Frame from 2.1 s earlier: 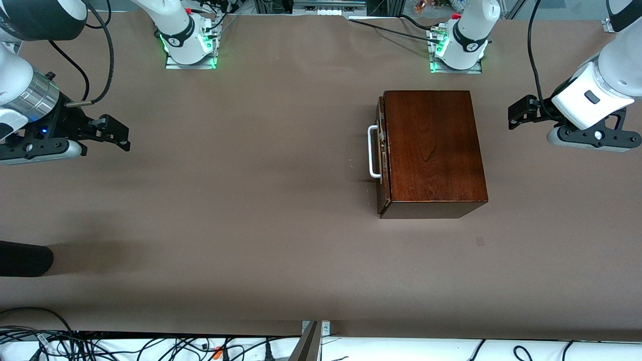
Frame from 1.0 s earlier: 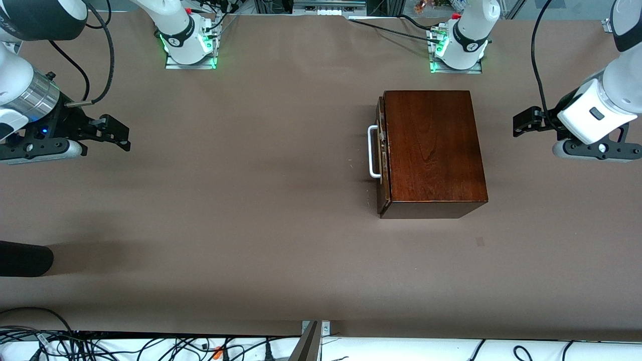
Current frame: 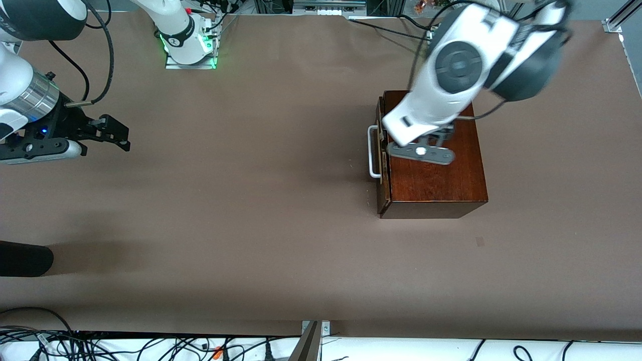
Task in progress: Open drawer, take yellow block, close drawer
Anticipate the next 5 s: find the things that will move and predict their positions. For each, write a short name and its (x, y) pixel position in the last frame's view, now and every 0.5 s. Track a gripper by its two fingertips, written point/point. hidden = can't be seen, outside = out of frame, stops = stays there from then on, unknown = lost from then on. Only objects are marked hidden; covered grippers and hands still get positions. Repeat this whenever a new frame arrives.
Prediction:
robot's left gripper: (393, 132)/(428, 137) (351, 139)/(382, 141) (343, 151)/(371, 152) (348, 153)/(375, 153) (350, 152)/(377, 152) (345, 156)/(371, 156) (330, 155)/(357, 155) (325, 155)/(352, 155) (322, 152)/(350, 153) (317, 143)/(344, 145) (317, 138)/(347, 140)

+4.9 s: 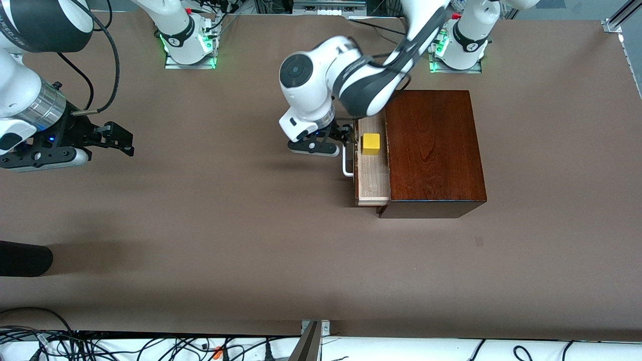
yellow block: (371, 143) hidden (371, 143) (371, 143) (371, 143) (371, 143) (371, 143) (371, 143) (370, 143) (360, 140) (345, 134)
robot's left gripper: (316, 140)/(345, 143) (364, 142)/(401, 141) (430, 152)/(470, 156) (491, 144)/(534, 145) (523, 126)/(568, 129) (518, 126)/(563, 129) (518, 121)/(563, 124) (518, 120)/(562, 123) (520, 120)/(564, 123) (520, 120)/(564, 123) (509, 127)/(551, 130)
robot's right gripper: (92, 157)/(131, 153) (115, 160)/(152, 154) (199, 150)/(232, 135) (304, 134)/(323, 111) (349, 151)/(358, 126) (365, 149)/(368, 126) (364, 153)/(366, 131) (367, 155)/(369, 133) (366, 152)/(368, 139) (363, 143)/(367, 129) (343, 138)/(352, 124)

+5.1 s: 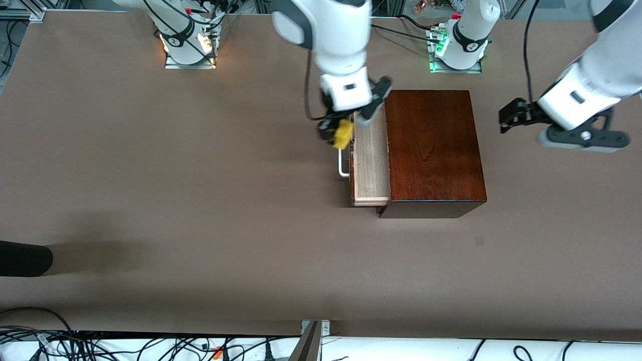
wooden drawer with white handle: (366, 152) (366, 152) (366, 152) (366, 152) (366, 152) (369, 152) (376, 152) stops
yellow block: (342, 133) (249, 160) (159, 171) (161, 179) (173, 186) (186, 191) stops
robot's left gripper: (502, 129)/(544, 134) (422, 134)/(454, 150) (348, 130)/(363, 159) (328, 136)/(328, 165) (337, 137)/(332, 164) (346, 138)/(341, 166) (362, 137)/(358, 166) (368, 139)/(366, 168) (372, 142)/(372, 171) (366, 124)/(384, 153) (441, 141)/(477, 164)
robot's right gripper: (330, 142)/(340, 128) (222, 171)/(241, 157) (145, 171)/(165, 162) (149, 175)/(166, 170) (165, 184)/(181, 182) (179, 193)/(195, 191) (180, 192)/(196, 190) (174, 194)/(199, 191) (171, 195)/(199, 191) (151, 181)/(183, 177) (109, 148)/(146, 142)

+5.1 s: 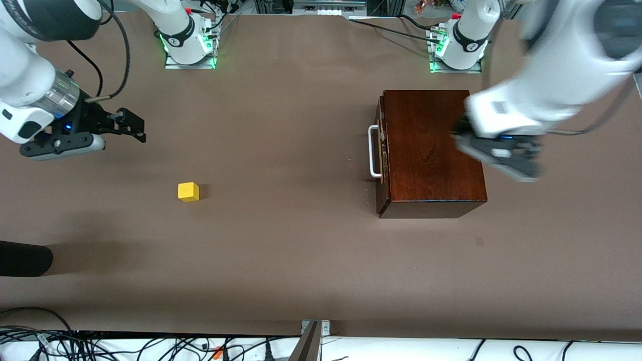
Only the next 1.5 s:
robot's left gripper: (464, 145)/(502, 164) (538, 145)/(580, 151) (529, 129)/(571, 135) (537, 131)/(578, 135)
robot's right gripper: (105, 146)/(142, 139) (94, 144)/(132, 138) (79, 133)/(118, 128) (75, 134)/(114, 129)

